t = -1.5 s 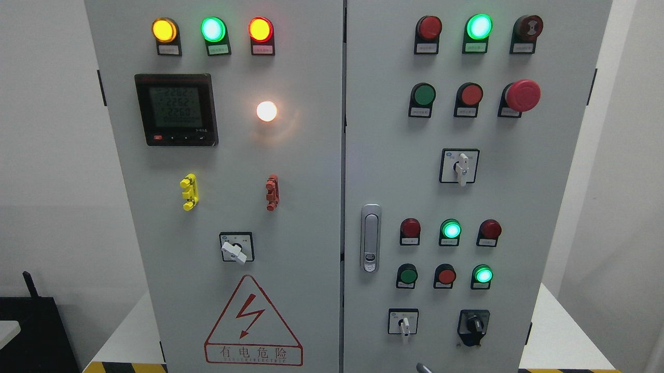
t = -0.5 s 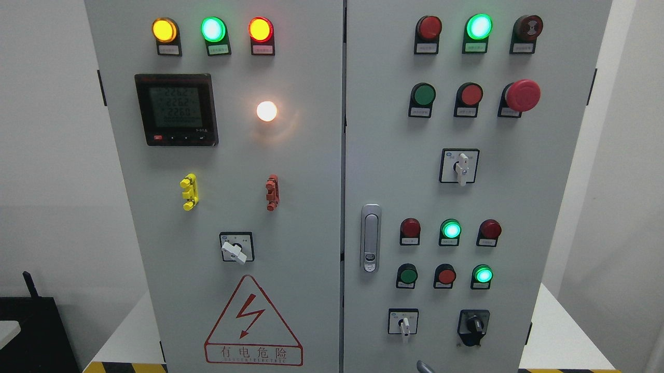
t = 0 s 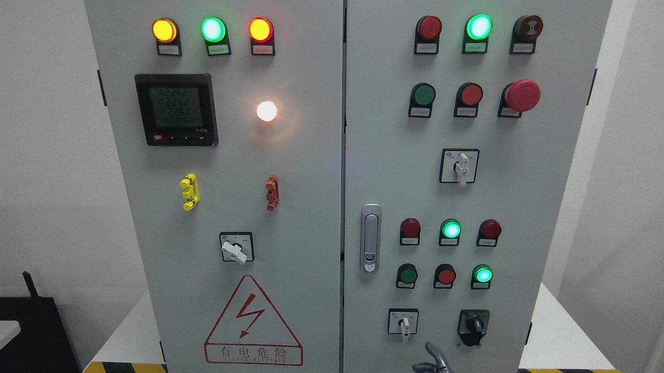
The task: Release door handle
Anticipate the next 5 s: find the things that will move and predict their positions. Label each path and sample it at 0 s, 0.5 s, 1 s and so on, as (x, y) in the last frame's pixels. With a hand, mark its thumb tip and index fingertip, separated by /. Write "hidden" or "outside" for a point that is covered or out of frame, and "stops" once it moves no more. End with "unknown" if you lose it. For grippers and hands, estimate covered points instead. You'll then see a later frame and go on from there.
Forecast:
right robot hand: (414, 368)/(427, 345) (388, 366)/(408, 326) (362, 365)/(389, 308) (357, 339)/(381, 283) (353, 331)/(375, 276) (353, 324)/(373, 270) stops

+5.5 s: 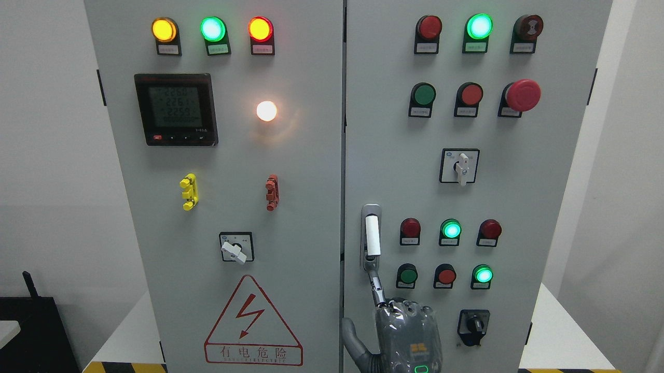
right robot hand: (345, 319)/(370, 264) (352, 317)/(374, 283) (360, 312)/(380, 303) (364, 293)/(392, 291) (364, 277)/(394, 278) (360, 265)/(391, 262) (357, 258)/(388, 253) (361, 255)/(389, 251) (363, 253)/(391, 251) stops

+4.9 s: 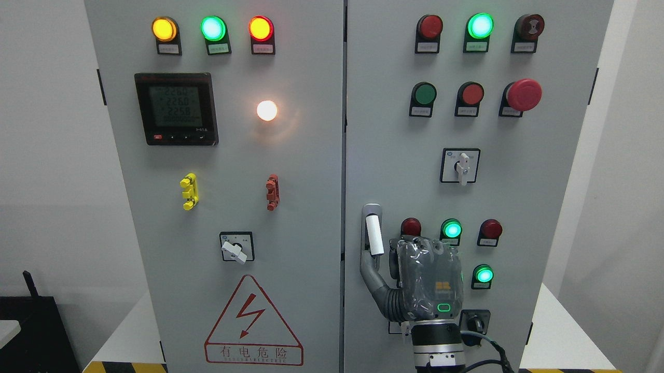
silver door handle lever: (375, 235) (376, 234) (377, 234) (378, 233) (380, 233) (382, 232) (382, 231) (383, 229) stops
right robot hand: (366, 251)/(393, 251) (369, 251)/(396, 251) (371, 250)/(398, 250) (375, 249)/(401, 249) (379, 248)/(404, 247) (381, 247)/(405, 244) (386, 245)/(403, 241) (391, 243)/(403, 240) (395, 239)/(407, 240) (398, 236)/(410, 239) (399, 247)/(417, 248)

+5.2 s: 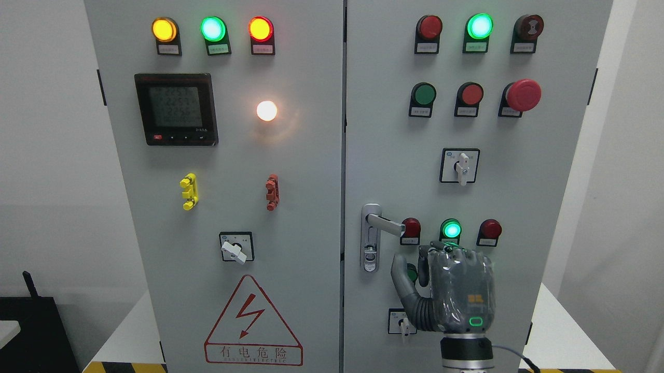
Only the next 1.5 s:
right robot hand: (399, 256)/(421, 255) (425, 292)/(442, 296) (441, 294)/(472, 264) (453, 296)/(496, 238)

